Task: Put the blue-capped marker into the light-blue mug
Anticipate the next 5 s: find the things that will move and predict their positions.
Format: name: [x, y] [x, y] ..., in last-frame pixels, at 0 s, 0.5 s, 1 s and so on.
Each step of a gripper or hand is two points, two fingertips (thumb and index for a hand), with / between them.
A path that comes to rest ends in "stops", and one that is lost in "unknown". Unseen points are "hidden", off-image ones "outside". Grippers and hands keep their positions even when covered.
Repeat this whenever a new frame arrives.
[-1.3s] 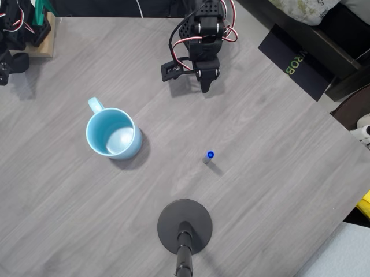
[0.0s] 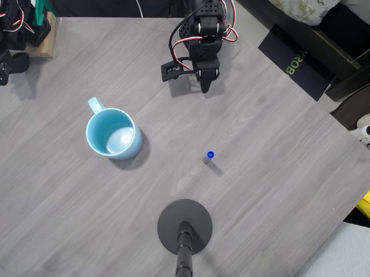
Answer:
gripper: [203, 93]/[203, 93] [203, 93]/[203, 93] [203, 93]/[203, 93] [213, 92]/[213, 92] [193, 109]/[193, 109] [190, 109]/[194, 110] [198, 136]/[213, 137] [205, 143]/[220, 143] [199, 141]/[220, 141] [197, 145]/[218, 146] [196, 149]/[217, 150]

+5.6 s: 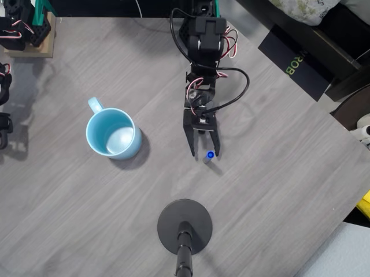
blue-capped marker: [208, 158] [208, 158] [210, 158] [202, 155] [185, 149] [148, 126] [110, 104] [108, 102] [117, 110] [118, 137] [118, 134]
gripper: [195, 157]/[216, 158] [197, 164]/[218, 165] [201, 166]/[207, 166] [203, 167]/[206, 167] [187, 169]/[191, 170] [143, 148]/[147, 150] [104, 123]/[107, 125] [106, 119]/[109, 121] [110, 121]/[116, 126] [109, 121]/[129, 136] [124, 117]/[132, 123]

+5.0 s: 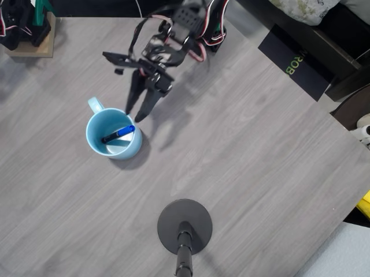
human hand: outside outside outside [16, 84]/[21, 75] [24, 83]/[29, 75] [32, 76]/[35, 63] [24, 72]/[23, 54] [23, 75]/[18, 53] outside outside outside
gripper: [124, 117]/[132, 123] [170, 115]/[170, 115] [207, 111]/[207, 111] [210, 109]/[210, 109] [209, 107]/[209, 107] [212, 101]/[212, 101] [207, 93]/[207, 93] [203, 93]/[203, 93] stops

